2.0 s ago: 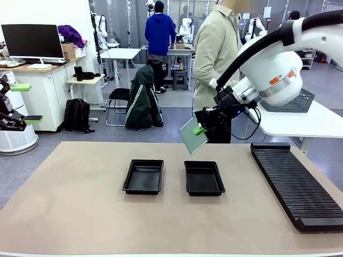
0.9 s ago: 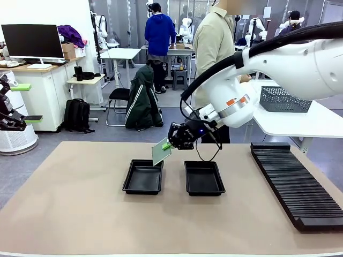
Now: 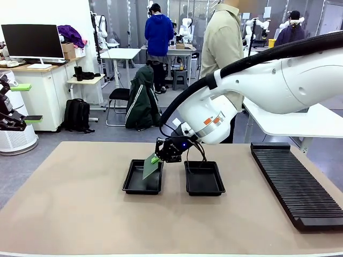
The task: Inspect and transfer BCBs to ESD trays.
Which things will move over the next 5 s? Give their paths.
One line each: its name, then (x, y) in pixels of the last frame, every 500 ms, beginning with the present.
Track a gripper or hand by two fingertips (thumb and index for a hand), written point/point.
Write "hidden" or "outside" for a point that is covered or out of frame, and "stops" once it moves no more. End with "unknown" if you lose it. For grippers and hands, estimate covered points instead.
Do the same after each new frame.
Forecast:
green circuit board: (151, 166) (146, 169) (141, 170) (141, 174) (141, 175) (141, 175) (143, 175) (144, 176) (146, 180) stops
robot's right gripper: (153, 162)/(153, 161) (149, 166)/(149, 165) (145, 165)/(145, 165) (144, 169)/(144, 169) (144, 170)/(144, 169) (145, 170)/(144, 169) (147, 172)/(140, 166) (152, 174)/(139, 165) (158, 170)/(139, 160) (158, 163)/(137, 154) (164, 160)/(142, 153)

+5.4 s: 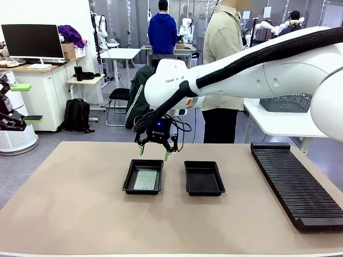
robot's left gripper: (30, 90)/(41, 118) (30, 90)/(41, 118) (30, 90)/(41, 118) (31, 90)/(41, 118) (65, 89)/(64, 115) (107, 102)/(92, 123) (124, 127)/(103, 141) (129, 141)/(105, 149) (135, 150)/(112, 155) (141, 155)/(118, 158) (142, 159)/(119, 161)
robot's right gripper: (165, 159)/(142, 153) (165, 159)/(142, 153) (165, 159)/(142, 153) (165, 159)/(142, 153) (171, 154)/(148, 147) (183, 156)/(161, 146) (189, 156)/(170, 144) (190, 159)/(173, 145) (187, 161)/(172, 146) (189, 162)/(175, 147) (190, 162)/(176, 147)

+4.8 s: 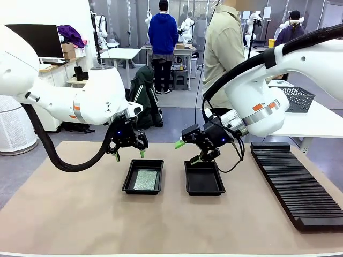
green circuit board: (146, 180) (146, 180) (146, 180) (146, 180) (146, 180) (145, 180) (144, 179) (142, 179) (129, 179) (110, 178) (90, 179)
black plastic tray: (144, 177) (144, 177) (144, 177) (144, 177) (144, 177) (143, 176) (142, 176) (140, 176) (127, 175) (106, 175) (86, 175)
green circuit board: hidden hidden hidden hidden hidden hidden hidden hidden hidden (284, 143) (285, 157)
hand on the left: outside outside outside outside outside outside outside (214, 99)/(214, 103) (201, 108)/(203, 111) (188, 118)/(193, 120) (189, 120)/(194, 122)
hand on the right: outside outside outside outside outside outside outside outside outside (287, 135)/(286, 139) (288, 151)/(287, 154)
robot's left gripper: (142, 157)/(120, 159) (141, 163)/(119, 165) (138, 167)/(116, 169) (138, 169)/(116, 170) (134, 172)/(120, 172) (129, 174)/(126, 174) (128, 174)/(127, 174) (128, 174)/(127, 174) (115, 172)/(114, 172) (92, 169)/(91, 170) (70, 171)/(69, 171)

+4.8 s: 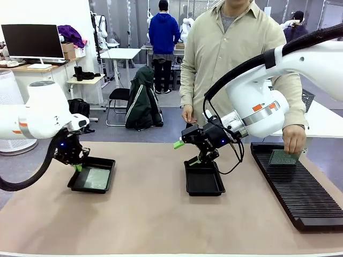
green circuit board: (97, 178) (80, 180) (75, 182) stops
black plastic tray: (93, 175) (75, 177) (70, 178) (67, 179) stops
hand on the left: (190, 119)/(195, 121) (188, 121)/(193, 123) (186, 121)/(192, 123) (181, 125)/(184, 127) (173, 132)/(171, 134) (175, 138)/(173, 140) (182, 137)/(180, 140) (211, 123)/(209, 127) outside outside (284, 87)/(286, 93)
hand on the right: (288, 150)/(287, 154) (288, 152)/(287, 155) (286, 150)/(291, 156) outside outside outside (229, 108)/(231, 112) outside outside outside outside
robot's left gripper: (78, 170)/(77, 170) (62, 173)/(61, 173) (55, 174)/(54, 174) (59, 174)/(48, 174) (63, 172)/(44, 173) (64, 172)/(41, 173) (63, 164)/(39, 164) (60, 157)/(36, 157) stops

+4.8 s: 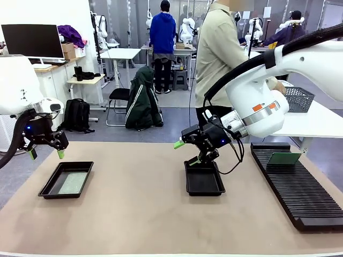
hand on the left: (284, 87)/(286, 93) outside outside outside (279, 63)/(283, 67) (273, 65)/(276, 68) (267, 66)/(270, 70) (261, 72)/(264, 75) (260, 75)/(263, 78) (261, 73)/(264, 75) (262, 69)/(265, 72)
hand on the right: outside outside outside outside (262, 59)/(267, 58) (269, 59)/(273, 57) (275, 60)/(279, 55) (278, 60)/(282, 55) stops
robot's right gripper: (188, 163)/(175, 147) (211, 152)/(196, 139) (259, 124)/(242, 115) (296, 98)/(281, 97) (325, 83)/(319, 92) (335, 78)/outside (338, 74)/outside (338, 74)/outside (338, 74)/outside (325, 88)/(342, 102) (313, 109)/(328, 124)

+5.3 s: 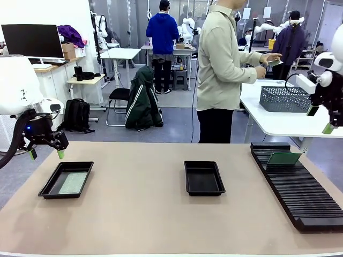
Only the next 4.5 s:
hand on the left: (263, 67)/(266, 70) (265, 65)/(268, 67) (271, 64)/(275, 67) (273, 64)/(277, 67) (273, 65)/(277, 68) (273, 65)/(277, 68) (273, 65)/(277, 68) (276, 65)/(279, 70) (279, 66)/(282, 72) (282, 66)/(284, 75)
hand on the right: (278, 60)/(282, 55) (272, 63)/(278, 61) (269, 63)/(275, 63) (269, 64)/(274, 64) (268, 64)/(273, 64) (267, 64)/(273, 64) (267, 64)/(273, 65) outside outside outside
robot's right gripper: (309, 117)/(324, 134) (304, 126)/(316, 144) (298, 133)/(308, 150) (292, 139)/(302, 157) (289, 143)/(297, 160) (285, 147)/(293, 162) (284, 147)/(292, 163) (284, 150)/(291, 162) (286, 154)/(290, 161) (287, 156)/(288, 158)

